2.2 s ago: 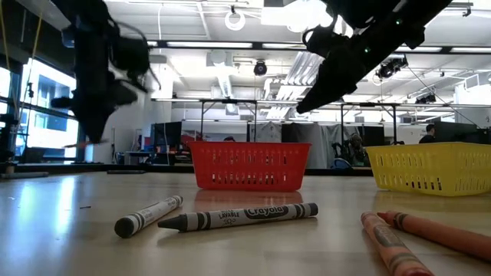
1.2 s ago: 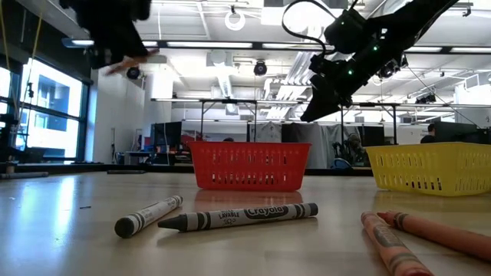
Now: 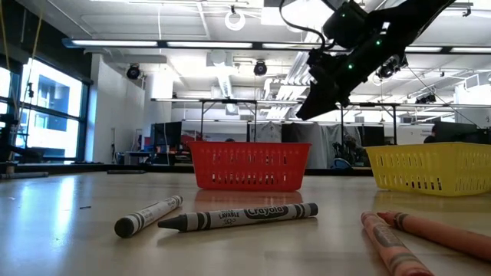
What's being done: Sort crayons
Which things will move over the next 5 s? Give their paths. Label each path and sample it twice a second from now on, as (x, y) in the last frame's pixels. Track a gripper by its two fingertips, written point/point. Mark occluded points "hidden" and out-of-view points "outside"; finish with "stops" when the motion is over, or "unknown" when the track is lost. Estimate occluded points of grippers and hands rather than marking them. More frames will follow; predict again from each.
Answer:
dark crayon: (126, 172) (126, 172) (126, 172) (126, 172) (126, 172) (126, 172) (126, 172) (126, 172) (126, 172) (129, 169) (146, 146)
robot's left gripper: outside outside outside (99, 93)/(105, 82) (147, 127)/(152, 126) (128, 137)/(134, 138) (121, 160)/(126, 161) (127, 165)/(131, 167) (119, 173)/(124, 174) (121, 174)/(121, 174) (154, 145)/(154, 145)

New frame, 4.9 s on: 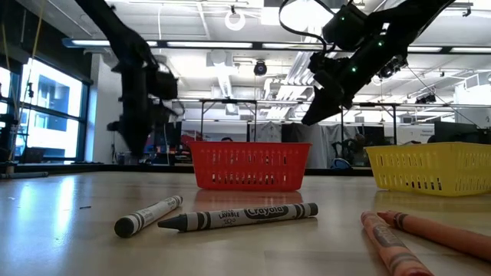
dark crayon: (137, 157) (184, 100) (232, 42) (259, 30) (265, 31) (264, 31) (330, 101) (384, 126) (429, 128) hidden hidden
robot's left gripper: (139, 158)/(139, 158) (226, 57)/(226, 57) (239, 36)/(239, 36) (261, 30)/(261, 30) (265, 33)/(265, 33) (263, 34)/(265, 32) (256, 49)/(263, 44) (254, 54)/(261, 48) (253, 55)/(260, 50) (250, 61)/(256, 57) (216, 100)/(222, 99)
robot's right gripper: (303, 123)/(306, 124) (272, 72)/(274, 78) (263, 27)/(263, 35) (262, 20)/(262, 28) (262, 23)/(262, 26) (262, 29)/(262, 29) (319, 102)/(319, 102) (378, 126)/(378, 126) (430, 130)/(430, 130) (432, 128)/(430, 131) (376, 84)/(376, 89)

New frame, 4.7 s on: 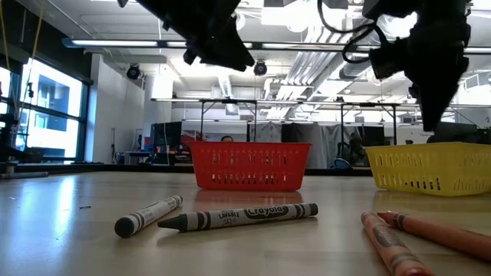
robot's left gripper: (246, 67)/(253, 63) (194, 114)/(201, 115) (190, 118)/(197, 119) (150, 124)/(155, 129) (115, 115)/(118, 122) (114, 111)/(116, 119) (112, 111)/(114, 118) (112, 111)/(114, 118) (112, 111)/(114, 118) (139, 114)/(144, 120) (215, 108)/(222, 109)
robot's right gripper: (429, 124)/(428, 128) (338, 71)/(339, 73) (278, 117)/(280, 117) (245, 153)/(247, 153) (242, 168)/(246, 169) (240, 167)/(245, 168) (238, 178)/(244, 179) (241, 182)/(246, 183) (262, 183)/(263, 183) (278, 119)/(278, 119) (296, 104)/(296, 104)

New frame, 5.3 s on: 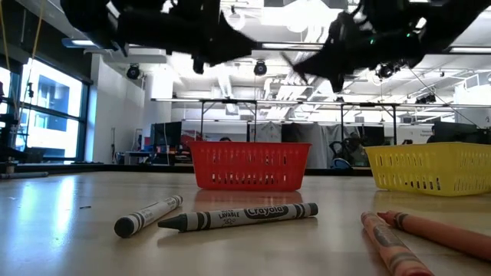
red crayon: (294, 67) (293, 51) (292, 34) (292, 40) (289, 45) (161, 36) (3, 25) hidden hidden hidden hidden
robot's left gripper: (251, 51)/(255, 44) (260, 31)/(264, 20) (288, 31)/(296, 16) (296, 29)/(299, 26) (297, 28)/(297, 28) (214, 55)/(214, 54) outside outside outside outside (154, 42)/(158, 31)
robot's right gripper: (294, 67)/(294, 67) (288, 47)/(288, 47) (290, 33)/(290, 33) (290, 36)/(290, 36) (295, 40)/(294, 45) (327, 50)/(324, 60) (321, 64)/(321, 72) (319, 61)/(318, 70) (319, 62)/(318, 71) (317, 63)/(318, 71) (279, 102)/(284, 106)

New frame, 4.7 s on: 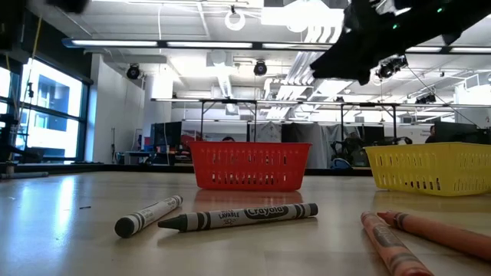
robot's left gripper: outside (174, 39)/(179, 34) (166, 25)/(172, 24) (149, 9)/(155, 10) (141, 8)/(147, 9) (137, 6)/(143, 7) (133, 4)/(138, 6) (130, 11)/(135, 12) (129, 25)/(133, 26) stops
robot's right gripper: (309, 69)/(312, 76) (256, 117)/(260, 118) (227, 131)/(235, 132) (219, 151)/(228, 153) (217, 147)/(227, 148) (217, 163)/(227, 164) (217, 155)/(226, 157) (237, 164)/(242, 165) (247, 147)/(245, 145) (235, 148)/(227, 144) (231, 164)/(223, 160)

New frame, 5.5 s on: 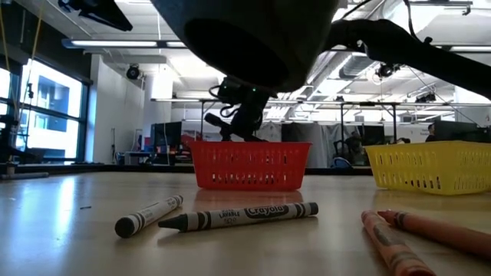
robot's left gripper: (129, 28)/(132, 27) (129, 28)/(133, 27) (129, 28)/(132, 27) (128, 29)/(132, 29) (128, 35)/(132, 35) (126, 38)/(131, 39) stops
robot's right gripper: (228, 165)/(221, 162) (225, 163)/(218, 160) (229, 163)/(223, 160) (232, 166)/(226, 162) (232, 175)/(226, 172) (232, 175)/(226, 173) (228, 169)/(222, 166) (227, 169)/(221, 166) (229, 173)/(222, 171) stops

